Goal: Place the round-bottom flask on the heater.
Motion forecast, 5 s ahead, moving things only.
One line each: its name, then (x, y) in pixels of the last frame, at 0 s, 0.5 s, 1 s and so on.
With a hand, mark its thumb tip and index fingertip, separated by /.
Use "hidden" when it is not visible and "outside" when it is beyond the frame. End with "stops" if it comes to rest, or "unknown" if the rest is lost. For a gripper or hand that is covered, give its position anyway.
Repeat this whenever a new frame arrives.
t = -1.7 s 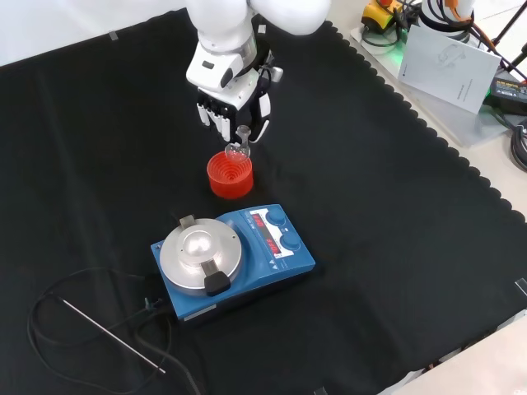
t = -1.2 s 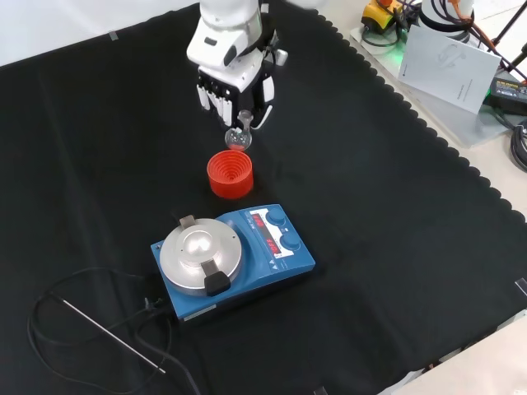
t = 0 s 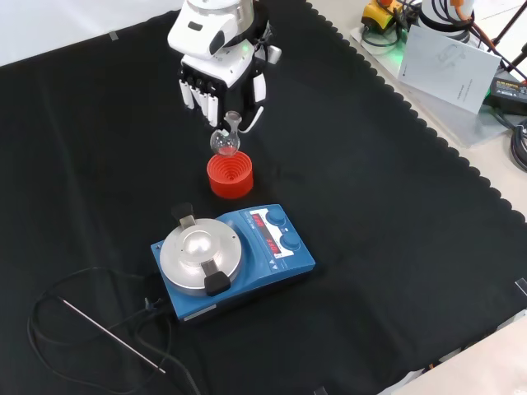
clear round-bottom flask: (226, 137) (229, 157) (230, 166) (229, 181) (226, 199) (222, 211) (215, 216) (211, 221) (207, 226) (197, 227) (191, 227)
white five-fingered robot hand: (240, 129)/(225, 129) (242, 148)/(227, 149) (243, 156)/(229, 158) (241, 171)/(227, 173) (239, 189)/(225, 192) (234, 202)/(220, 204) (227, 206)/(212, 209) (223, 211)/(208, 214) (219, 217)/(204, 219) (209, 218)/(193, 220) (204, 218)/(188, 220)

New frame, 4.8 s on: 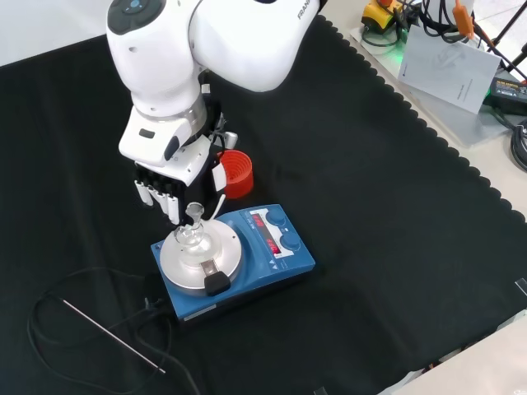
clear round-bottom flask: (190, 228) (193, 226) (195, 224) (198, 228) (200, 232) (200, 238) stops
white five-fingered robot hand: (203, 219)/(187, 221) (205, 217)/(189, 219) (207, 216)/(191, 217) (210, 219)/(195, 221) (213, 223)/(198, 226) (215, 228)/(200, 233) (215, 230)/(200, 235) (215, 229)/(200, 235) stops

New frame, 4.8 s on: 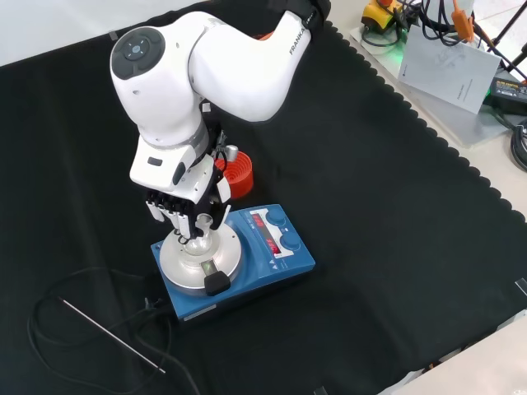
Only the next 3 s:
white five-fingered robot hand: (212, 227)/(198, 232) (212, 227)/(198, 232) (213, 227)/(198, 233) (217, 228)/(191, 240) (225, 225)/(173, 252) (232, 216)/(161, 246) (236, 210)/(154, 242)

